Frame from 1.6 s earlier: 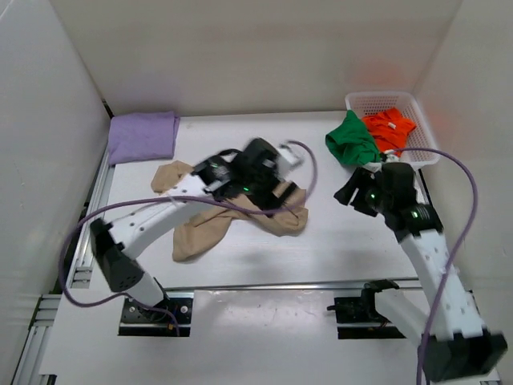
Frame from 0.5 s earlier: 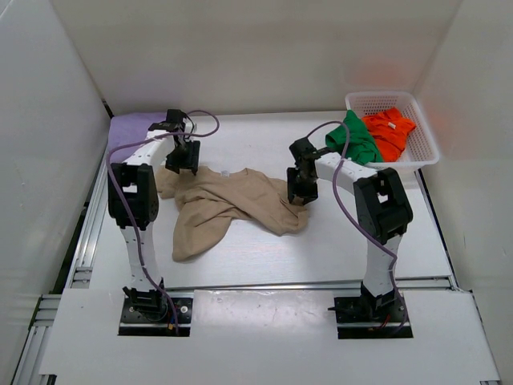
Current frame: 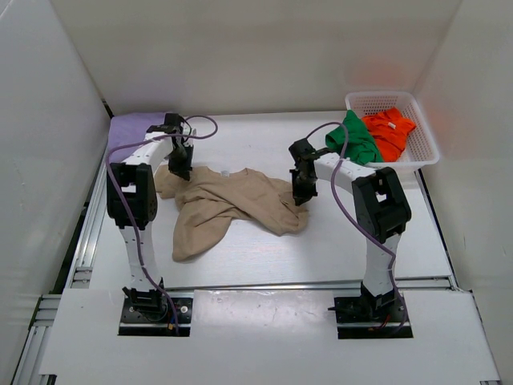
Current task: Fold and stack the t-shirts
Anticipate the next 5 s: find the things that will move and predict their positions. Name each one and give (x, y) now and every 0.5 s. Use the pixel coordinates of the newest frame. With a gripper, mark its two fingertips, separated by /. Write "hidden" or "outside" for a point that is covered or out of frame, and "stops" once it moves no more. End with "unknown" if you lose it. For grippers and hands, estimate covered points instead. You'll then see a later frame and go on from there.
tan t-shirt: (225, 204) (232, 205) (239, 206) (242, 209) (242, 208) (230, 178) (223, 124) (239, 154) (244, 190) (249, 170) (254, 153)
robot's left gripper: (188, 179)/(188, 179) (168, 145)/(168, 145) (179, 227)/(179, 227) (179, 259)/(179, 259) (178, 258)/(178, 258) (160, 184)/(160, 184) (137, 61)/(137, 61) (149, 189)/(149, 189) (145, 224)/(145, 224) (131, 49)/(131, 49) (134, 87)/(134, 87)
robot's right gripper: (298, 204)/(298, 204) (305, 183)/(305, 183) (324, 237)/(333, 240) (306, 204)/(318, 208) (309, 217)/(309, 218) (307, 136)/(307, 136) (354, 54)/(354, 54) (330, 213)/(330, 213) (331, 233)/(331, 233) (360, 57)/(360, 57) (367, 85)/(367, 85)

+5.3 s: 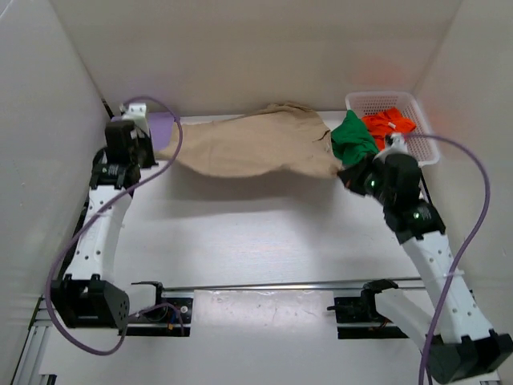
tan t-shirt: (256, 144) (253, 191) (253, 188) (252, 177) (252, 176) (252, 176) (250, 176) (241, 203) (242, 214) stops
robot's left gripper: (149, 153)/(149, 153) (150, 231)/(150, 231) (148, 207)/(148, 207) (151, 184)/(151, 184) (141, 188)/(157, 186) (135, 206)/(158, 200) (155, 211)/(156, 211) (136, 234)/(139, 233) (131, 174)/(156, 173) (196, 191)/(215, 196) (192, 201)/(211, 206)
robot's right gripper: (339, 171)/(339, 171) (332, 236)/(332, 236) (335, 203)/(335, 203) (331, 165)/(331, 165) (322, 154)/(331, 157) (326, 177)/(347, 184) (329, 207)/(333, 209) (332, 227)/(332, 227) (330, 245)/(347, 256) (277, 189)/(293, 189) (285, 216)/(294, 215)

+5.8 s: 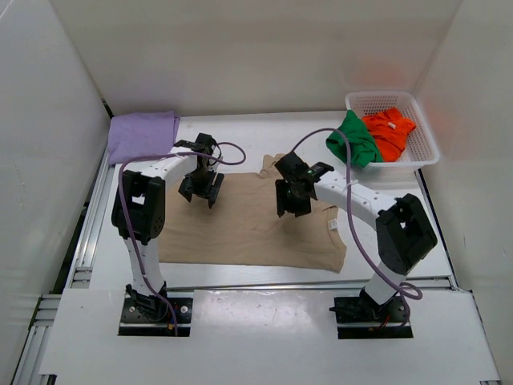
tan t-shirt: (244, 217) (244, 217) (247, 221) (250, 224) (250, 224) (250, 224) (250, 224) (251, 224) (253, 225) stops
robot's left gripper: (191, 201)/(211, 206) (191, 200)/(211, 205) (192, 198)/(212, 204) (240, 191)/(258, 203) (275, 215)/(289, 228) (287, 231)/(297, 240) (292, 238)/(292, 238) (293, 262)/(297, 266) (292, 258)/(303, 270) (278, 223)/(286, 228) (242, 206)/(255, 213)
robot's right gripper: (281, 215)/(295, 215) (289, 218)/(295, 219) (302, 232)/(302, 232) (296, 231)/(306, 235) (328, 248)/(328, 248) (331, 253)/(331, 253) (331, 253)/(331, 253) (332, 254)/(332, 254) (332, 253)/(332, 253) (340, 247)/(343, 248) (318, 229)/(330, 231)

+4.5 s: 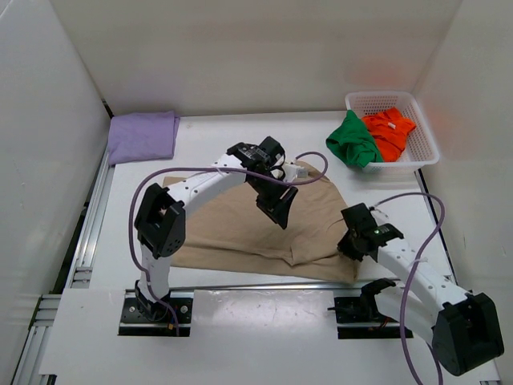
robot's left gripper: (279, 223)/(286, 227) (246, 208)/(259, 215) (198, 208)/(213, 213) (193, 209)/(209, 215) (193, 214)/(208, 220) stops
robot's right gripper: (341, 249)/(343, 251) (319, 228)/(331, 230) (309, 226)/(322, 227) (316, 225)/(316, 225) (322, 221)/(322, 221) (310, 223)/(320, 224) (288, 240)/(299, 238) (297, 244)/(297, 244) (314, 252)/(314, 252) (317, 267)/(323, 268) (315, 251)/(325, 252)

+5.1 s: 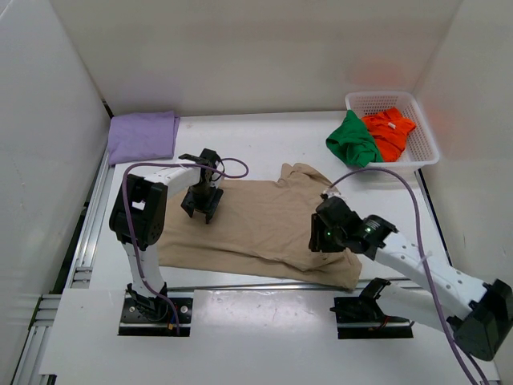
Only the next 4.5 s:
robot's left gripper: (193, 216)/(208, 222) (193, 216)/(208, 222) (193, 217)/(208, 222) (193, 217)/(208, 222) (196, 215)/(211, 221) (254, 202)/(268, 211) (277, 215)/(290, 223) (287, 221)/(296, 226) (292, 229)/(292, 229) (289, 223)/(289, 223)
robot's right gripper: (309, 246)/(321, 245) (300, 257)/(311, 255) (307, 259)/(307, 259) (300, 228)/(300, 228) (278, 220)/(290, 218) (322, 215)/(328, 216) (323, 231)/(329, 232) (318, 228)/(322, 229) (328, 223)/(328, 223) (345, 221)/(345, 221)

